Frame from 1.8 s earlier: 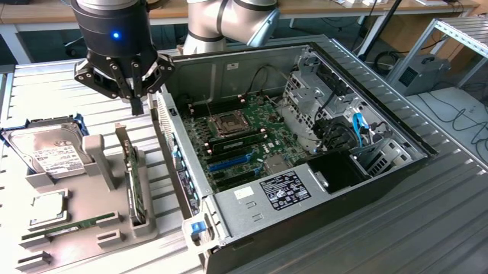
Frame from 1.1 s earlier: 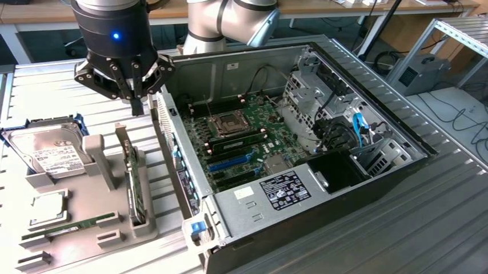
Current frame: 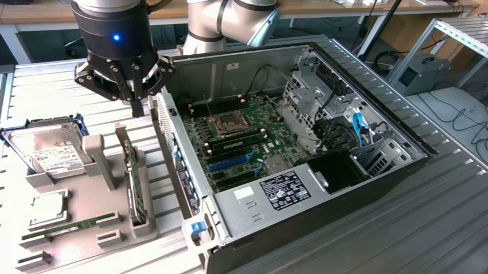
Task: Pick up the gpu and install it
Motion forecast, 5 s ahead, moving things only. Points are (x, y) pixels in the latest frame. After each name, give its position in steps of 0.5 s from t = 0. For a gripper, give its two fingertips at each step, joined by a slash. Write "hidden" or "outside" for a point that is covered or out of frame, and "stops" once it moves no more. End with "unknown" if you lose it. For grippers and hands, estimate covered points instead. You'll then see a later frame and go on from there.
gripper: (140, 113)/(139, 113) (140, 115)/(140, 116) (140, 117)/(140, 117) (141, 119)/(141, 119) (142, 124)/(142, 124) (143, 126)/(143, 126) (143, 127)/(143, 127) (143, 128)/(143, 128) stops

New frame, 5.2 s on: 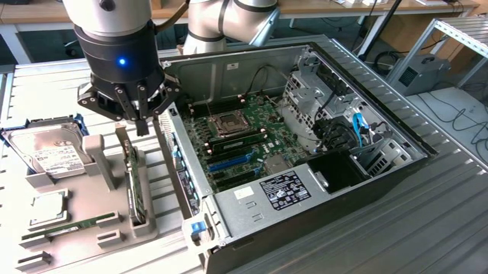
gripper: (144, 131)/(144, 132) (145, 132)/(144, 133) (145, 134)/(145, 134) (145, 135)/(145, 135) (146, 136)/(145, 136) (146, 138)/(146, 138) (147, 138)/(146, 138) (147, 139)/(146, 139) stops

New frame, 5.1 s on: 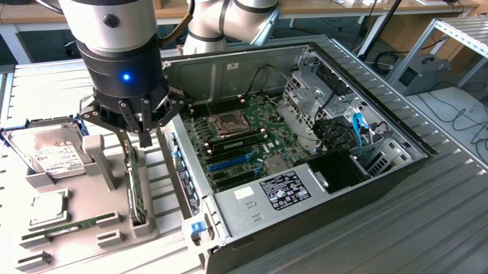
gripper: (148, 143)/(147, 143) (148, 144)/(148, 144) (148, 145)/(148, 145) (149, 146)/(148, 146) (149, 147)/(148, 147) (149, 147)/(149, 148) (149, 149)/(149, 149) (150, 150)/(149, 150) stops

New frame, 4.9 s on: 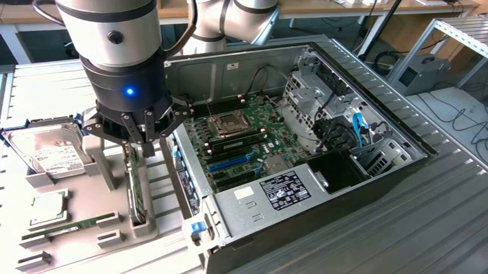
gripper: (150, 153)/(150, 153) (151, 154)/(150, 154) (151, 155)/(151, 155) (151, 156)/(151, 156) (152, 157)/(151, 157) (152, 158)/(152, 158) (152, 158)/(152, 158) (152, 158)/(152, 158) (157, 157)/(146, 159) (167, 154)/(136, 160) (168, 153)/(134, 161)

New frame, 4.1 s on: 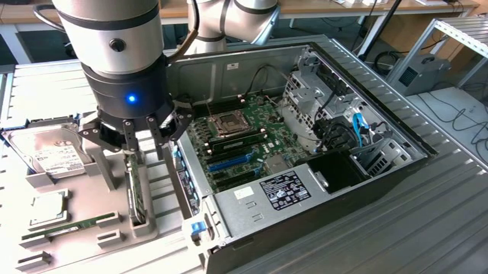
gripper: (159, 156)/(144, 159) (167, 154)/(135, 160) (168, 153)/(134, 161) (167, 155)/(132, 162) (166, 157)/(131, 164) (165, 158)/(131, 166) (164, 159)/(130, 167) (163, 161)/(129, 169) (162, 163)/(128, 170) (160, 165)/(126, 172) (160, 166)/(126, 174)

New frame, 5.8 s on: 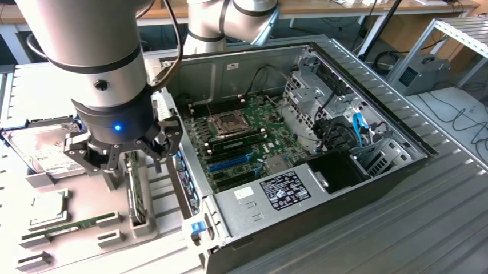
gripper: (158, 169)/(124, 177) (156, 170)/(122, 178) (154, 169)/(121, 177) (151, 170)/(118, 178) (149, 171)/(117, 179) (148, 172)/(116, 179) (147, 172)/(115, 180) (146, 173)/(115, 180) (145, 175)/(114, 182) stops

